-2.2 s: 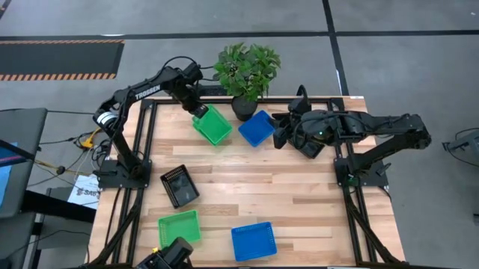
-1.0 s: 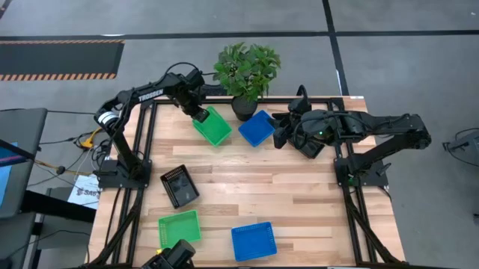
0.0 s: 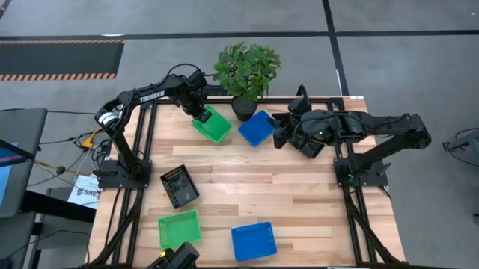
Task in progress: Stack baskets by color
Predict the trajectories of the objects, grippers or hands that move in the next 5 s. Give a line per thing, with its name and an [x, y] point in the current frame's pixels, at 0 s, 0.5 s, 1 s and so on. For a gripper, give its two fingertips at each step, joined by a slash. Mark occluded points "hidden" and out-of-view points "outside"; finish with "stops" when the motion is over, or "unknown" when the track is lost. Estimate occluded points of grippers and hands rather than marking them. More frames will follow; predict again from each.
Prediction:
black plastic basket: [180, 186] [180, 186] [180, 186] [180, 186] [180, 186] [180, 186] [189, 182] [199, 178] [208, 173] stops
robot's left gripper: [198, 116]/[201, 118] [200, 111]/[203, 113] [191, 134]/[192, 134] [184, 151]/[190, 157] [165, 165]/[175, 172] [160, 166]/[168, 175] [160, 167]/[168, 177] [162, 165]/[169, 175] [163, 161]/[170, 171] stops
robot's right gripper: [267, 120]/[272, 115] [267, 120]/[272, 115] [267, 123]/[272, 119] [257, 134]/[262, 129] [219, 168]/[224, 159] [192, 189]/[197, 181] [188, 190]/[194, 183] [210, 183]/[215, 177] [207, 173]/[208, 164] [209, 175]/[206, 164] [209, 167]/[207, 160]

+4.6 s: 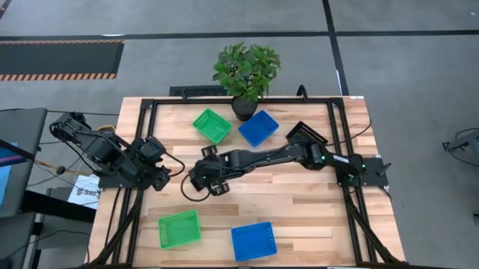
black plastic basket: [208, 173] [209, 173] [213, 173] [222, 171] [245, 157] [282, 143] [312, 132] [311, 134] [310, 135] [309, 136] [306, 138]
robot's left gripper: [163, 161]/[171, 171] [163, 161]/[171, 170] [163, 161]/[171, 170] [163, 159]/[171, 169] [164, 158]/[172, 168] [166, 153]/[175, 162] [174, 145]/[183, 152] [175, 142]/[185, 149] stops
robot's right gripper: [209, 176]/[206, 165] [209, 165]/[207, 160] [215, 163]/[215, 163] [226, 168]/[226, 168] [254, 139]/[254, 138] [304, 128]/[304, 128] [323, 126]/[323, 126] [324, 125]/[324, 125] [320, 131]/[320, 131] [315, 131]/[315, 131] [312, 131]/[312, 130]

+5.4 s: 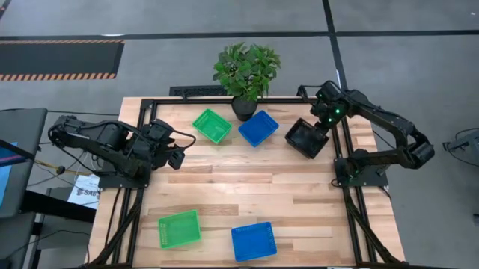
blue plastic basket: [254, 241] [254, 241] [254, 241] [254, 241] [254, 241] [254, 241] [254, 241] [259, 244] [265, 225] [267, 166] [269, 128]
robot's left gripper: [175, 141]/[185, 148] [175, 141]/[185, 148] [175, 150]/[183, 158] [174, 155]/[182, 164] [175, 153]/[182, 164] [175, 152]/[182, 163] [175, 150]/[182, 160] [175, 150]/[182, 161] [175, 148]/[182, 159] [175, 145]/[183, 155] [175, 141]/[184, 150]
robot's right gripper: [314, 132]/[316, 130] [313, 132]/[318, 128] [289, 165]/[293, 162] [270, 192]/[271, 186] [271, 211]/[273, 204] [270, 224]/[274, 215] [268, 231]/[274, 224] [268, 239]/[274, 233] [268, 225]/[268, 225] [274, 140]/[274, 139] [273, 113]/[273, 113]

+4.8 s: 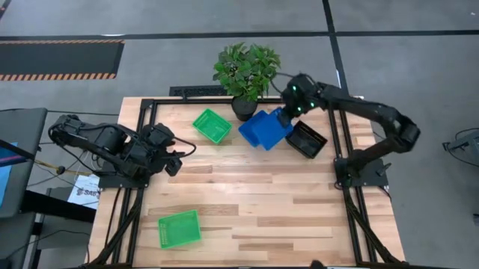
blue plastic basket: [258, 129] [258, 129] [262, 132] [267, 137] stops
green plastic basket: [180, 229] [180, 229] [180, 229] [180, 229] [180, 229] [180, 229] [180, 229] [180, 229] [180, 229] [180, 229] [196, 226]
robot's left gripper: [175, 143]/[184, 152] [175, 139]/[184, 147] [175, 136]/[184, 144] [175, 137]/[184, 145] [175, 139]/[184, 147] [175, 142]/[184, 150] [174, 159]/[180, 169] [160, 193]/[164, 205] [132, 211]/[139, 222] [140, 222]/[150, 228] [166, 221]/[175, 226]
robot's right gripper: [277, 117]/[277, 116] [267, 113]/[267, 113] [268, 117]/[268, 117] [271, 124]/[273, 123] [270, 121]/[275, 116] [291, 116]/[297, 110] [301, 121]/[308, 116] [291, 137]/[299, 131] [282, 175]/[289, 167] [273, 200]/[280, 191] [271, 204]/[278, 196]

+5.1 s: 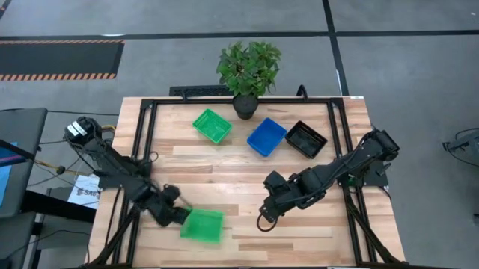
green plastic basket: [202, 225] [227, 223] [227, 223] [227, 223] [216, 249] [212, 255] [210, 256] [212, 254] [213, 253] [222, 249] [243, 242]
robot's left gripper: [175, 214]/[184, 218] [215, 191]/[221, 194] [187, 193]/[194, 197] [184, 193]/[192, 197] [184, 193]/[191, 196] [176, 211]/[182, 216] [163, 227]/[168, 232] [165, 268]/outside outside [207, 245]/[211, 250] [225, 236]/[229, 240]
robot's right gripper: [268, 205]/[276, 197] [246, 212]/[253, 203] [230, 204]/[232, 194] [223, 209]/[221, 199] [225, 212]/[224, 202] [224, 216]/[225, 206] [221, 234]/[224, 223] [223, 237]/[227, 226] [224, 238]/[227, 227] [228, 240]/[232, 229] [262, 214]/[271, 207]

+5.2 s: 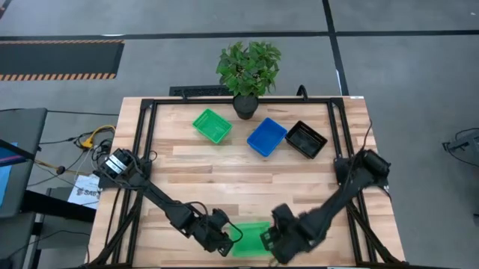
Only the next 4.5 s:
green plastic basket: [251, 239] [252, 239] [253, 238] [253, 238] [254, 240] [256, 223] [247, 190] [230, 156] [212, 122] [207, 111]
robot's left gripper: [228, 238]/[231, 241] [230, 238]/[233, 241] [230, 238]/[234, 241] [230, 238]/[234, 241] [230, 237]/[234, 241] [217, 233]/[220, 238] [188, 185]/[189, 189] [164, 149]/[165, 153] [150, 120]/[150, 123] [145, 113]/[146, 116]
robot's right gripper: [271, 229]/[281, 224] [271, 238]/[281, 234] [269, 238]/[279, 234] [268, 234]/[275, 231] [271, 232]/[271, 232] [283, 212]/[283, 212] [248, 186]/[248, 186] [221, 138]/[221, 138] [217, 122]/[217, 122] [220, 117]/[220, 117]

